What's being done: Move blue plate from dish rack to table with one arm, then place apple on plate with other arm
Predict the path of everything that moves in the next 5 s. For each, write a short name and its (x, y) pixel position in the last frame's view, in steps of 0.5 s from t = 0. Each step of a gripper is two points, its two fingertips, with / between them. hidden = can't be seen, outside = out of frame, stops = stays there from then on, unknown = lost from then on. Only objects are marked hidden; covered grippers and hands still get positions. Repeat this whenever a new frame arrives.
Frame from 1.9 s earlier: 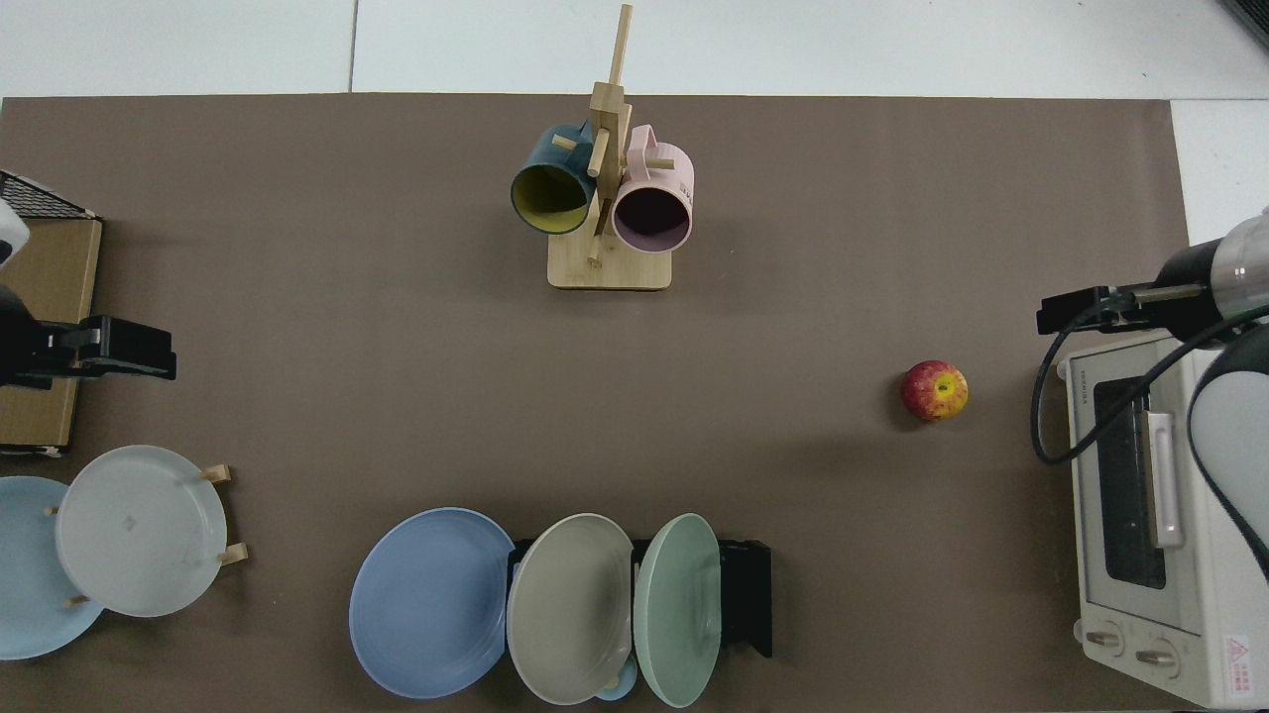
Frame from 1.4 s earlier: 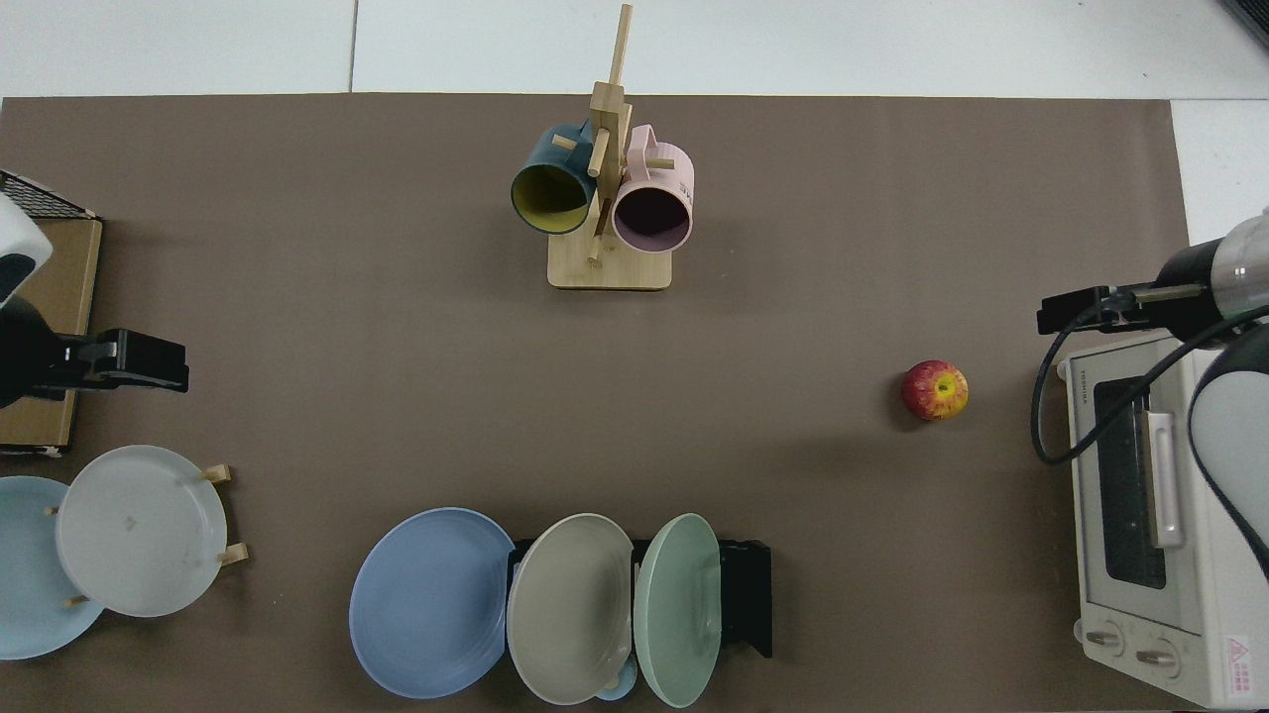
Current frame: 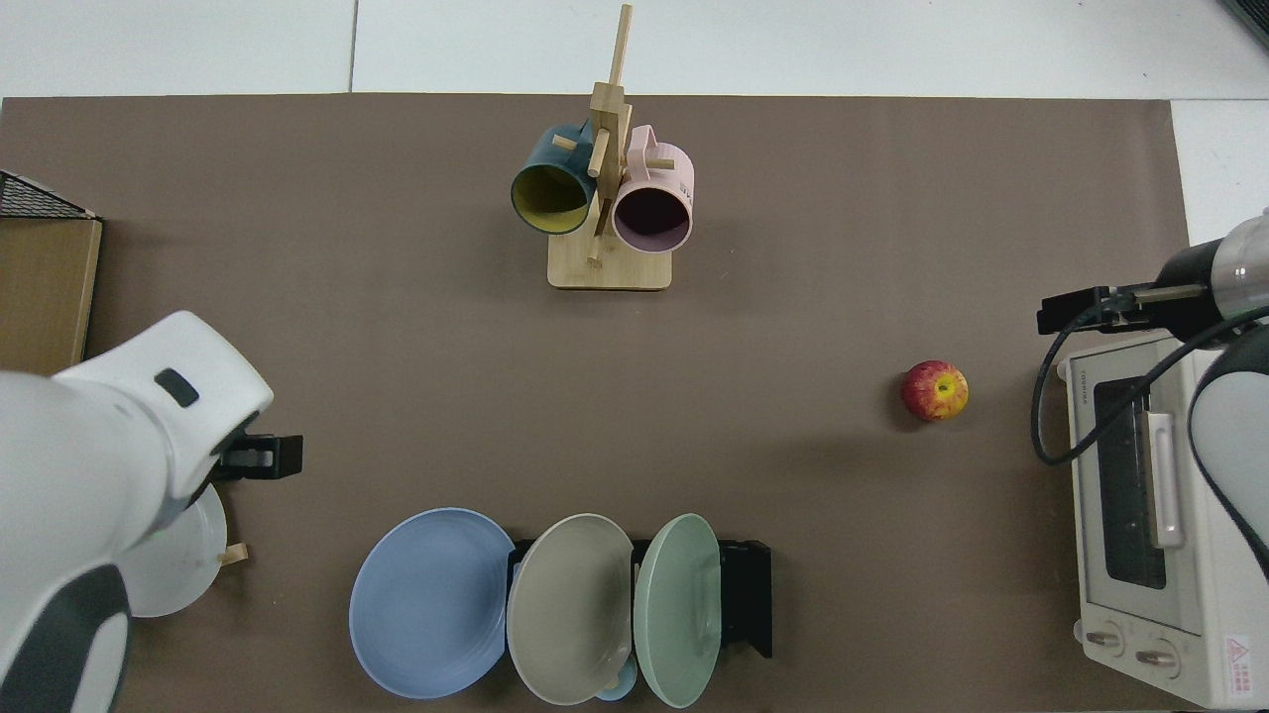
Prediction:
blue plate: (432, 602) (432, 602) (432, 602) (432, 602) (432, 602) (434, 599) (435, 584) (413, 549) (398, 478) (432, 404) (531, 385)
red apple: (934, 390) (934, 390) (934, 390) (934, 390) (934, 390) (934, 390) (934, 390) (937, 390) (963, 386) (995, 380) (989, 379)
robot's left gripper: (280, 476)/(162, 479) (370, 546)/(277, 560) (395, 582)/(308, 599) (392, 591)/(310, 600) (389, 596)/(327, 601) (375, 598)/(344, 599) (363, 590)/(357, 590) (344, 569)/(338, 570) (269, 481)/(263, 481) (356, 415)/(351, 416) (450, 400)/(446, 402)
robot's right gripper: (1131, 326)/(1036, 329) (1131, 326)/(1036, 329) (1131, 326)/(1036, 329) (1131, 326)/(1036, 330) (1052, 361)/(968, 364) (999, 384)/(925, 385) (967, 387)/(900, 387) (956, 388)/(904, 388) (981, 379)/(925, 379) (1012, 374)/(951, 375) (1013, 371)/(951, 371)

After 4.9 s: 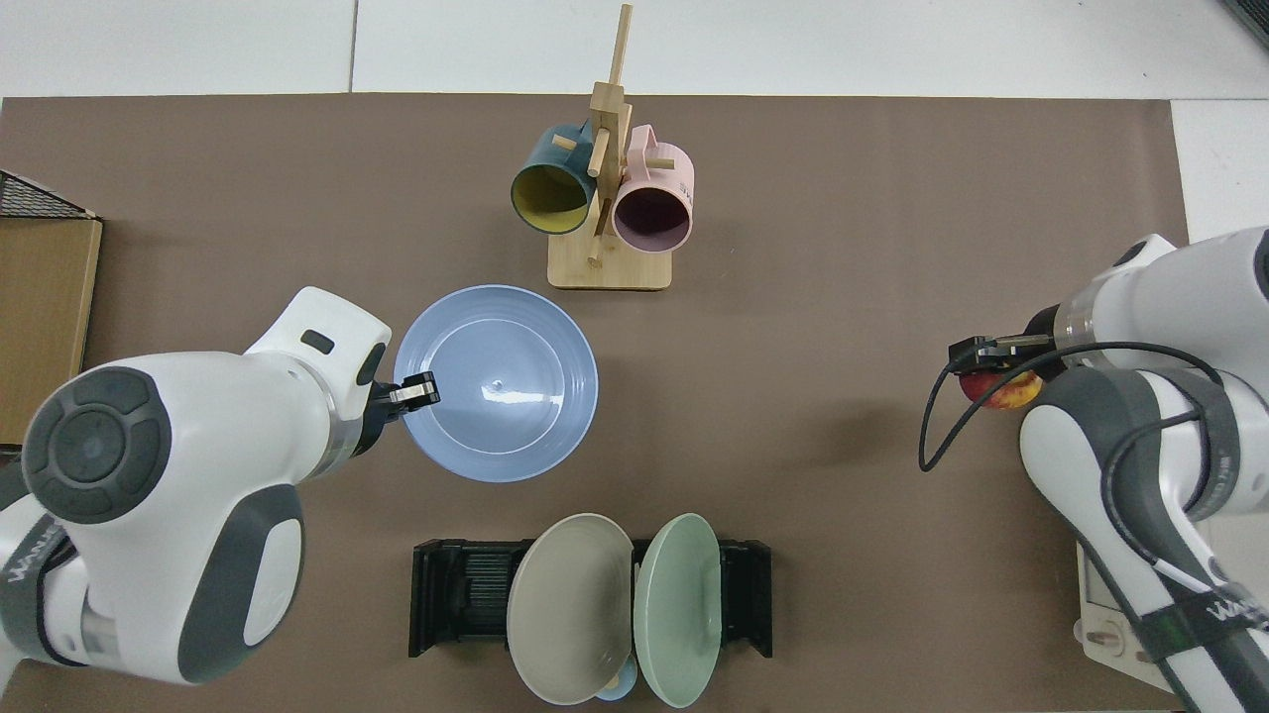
blue plate: (496, 382) (599, 394) (627, 411) (625, 413) (617, 409) stops
red apple: (999, 378) (967, 381) (951, 384) (952, 385) (942, 388) (913, 393) (814, 409) (647, 431) (622, 411) (613, 406) (613, 406)
robot's left gripper: (414, 402)/(410, 404) (541, 415)/(537, 417) (564, 431)/(560, 433) (549, 420)/(545, 421) (557, 407)/(512, 418) (465, 374)/(383, 388) (287, 362)/(180, 368) (184, 391)/(66, 394) (165, 395)/(46, 401) (148, 393)/(33, 406) (163, 394)/(48, 405)
robot's right gripper: (1013, 372)/(952, 372) (971, 377)/(909, 375) (969, 378)/(906, 375) (961, 382)/(899, 379) (956, 384)/(894, 381) (922, 391)/(860, 384) (773, 427)/(714, 412) (663, 428)/(610, 409) (638, 416)/(588, 392) (667, 399)/(598, 372) (835, 306)/(753, 309)

